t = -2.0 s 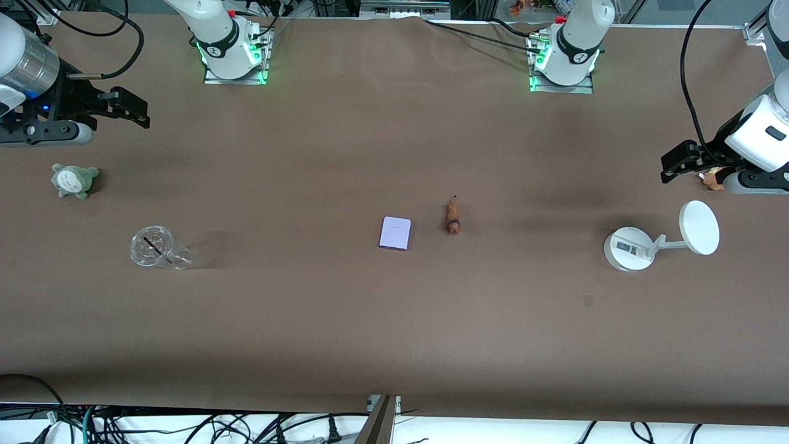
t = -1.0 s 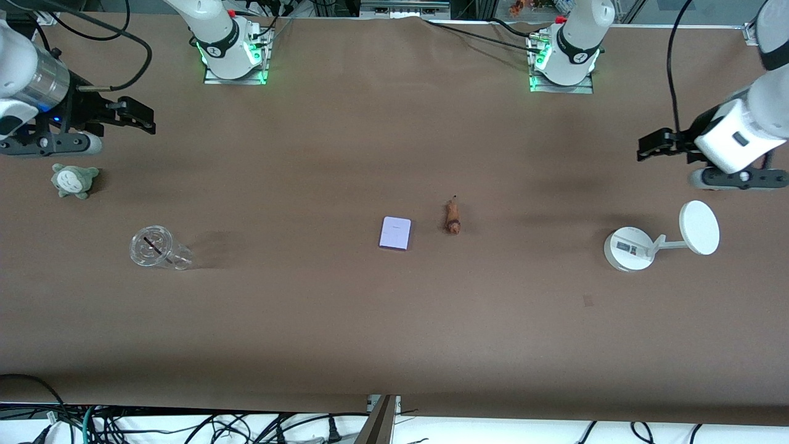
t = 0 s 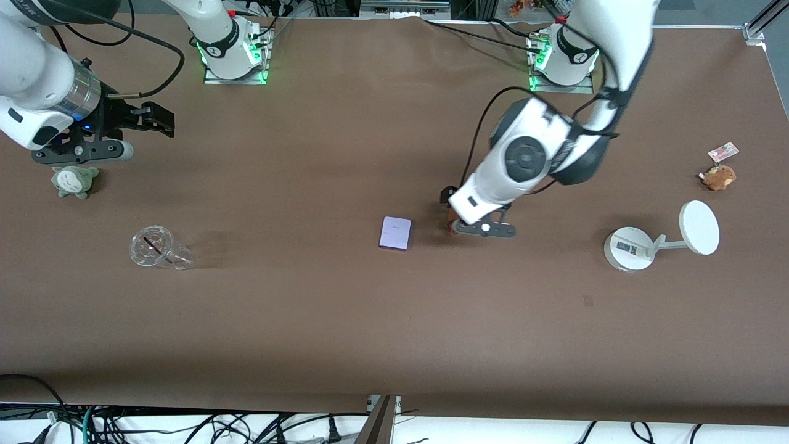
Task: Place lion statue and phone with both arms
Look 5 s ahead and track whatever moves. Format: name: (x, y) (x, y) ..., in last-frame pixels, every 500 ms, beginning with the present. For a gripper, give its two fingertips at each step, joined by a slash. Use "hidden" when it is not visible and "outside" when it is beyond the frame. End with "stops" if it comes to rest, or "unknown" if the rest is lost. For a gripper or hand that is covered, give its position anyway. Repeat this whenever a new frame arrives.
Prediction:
small brown lion statue: (452, 217) (452, 217) (452, 217) hidden hidden hidden hidden hidden (570, 248) stops
robot's left gripper: (450, 204)/(485, 209) (436, 212)/(467, 217) (442, 218)/(460, 222) (476, 219)/(489, 220) (559, 234)/(573, 233) (564, 250)/(577, 249) (565, 254)/(588, 253) (590, 248)/(632, 246) (624, 216)/(673, 214) (688, 193)/(739, 193) (672, 172)/(722, 173)
robot's right gripper: (123, 137)/(170, 133) (119, 137)/(166, 134) (119, 137)/(166, 134) (119, 137)/(166, 134) (148, 147)/(193, 145) (223, 178)/(267, 178) (288, 214)/(327, 217) (330, 235)/(366, 239) (354, 239)/(387, 243) (370, 237)/(402, 240) (377, 235)/(408, 237)

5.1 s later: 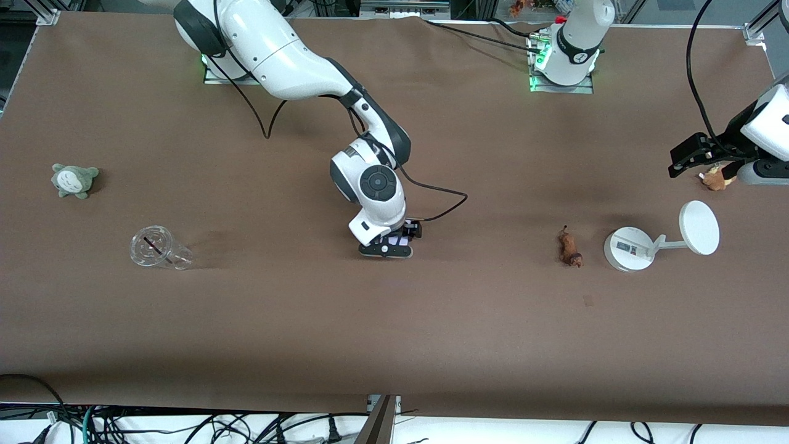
lavender folded phone: (396, 233) (395, 234) (369, 233) (311, 227) (196, 210) (177, 234) (196, 254) (216, 263) (227, 264) stops
robot's right gripper: (378, 235)/(409, 238) (380, 238)/(408, 239) (372, 242)/(400, 244) (294, 225)/(330, 229) (171, 207)/(211, 208) (158, 239)/(195, 239) (183, 260)/(215, 260) (204, 270)/(234, 269) (214, 268)/(243, 266) stops

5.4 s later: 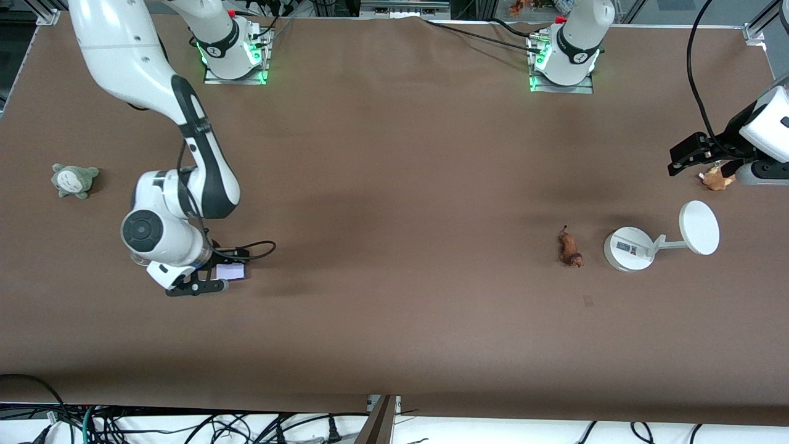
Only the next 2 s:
robot's right gripper: (207, 264)/(241, 261) (165, 223)/(206, 218) (109, 168)/(157, 164) (102, 164)/(151, 161) (96, 155)/(144, 152)

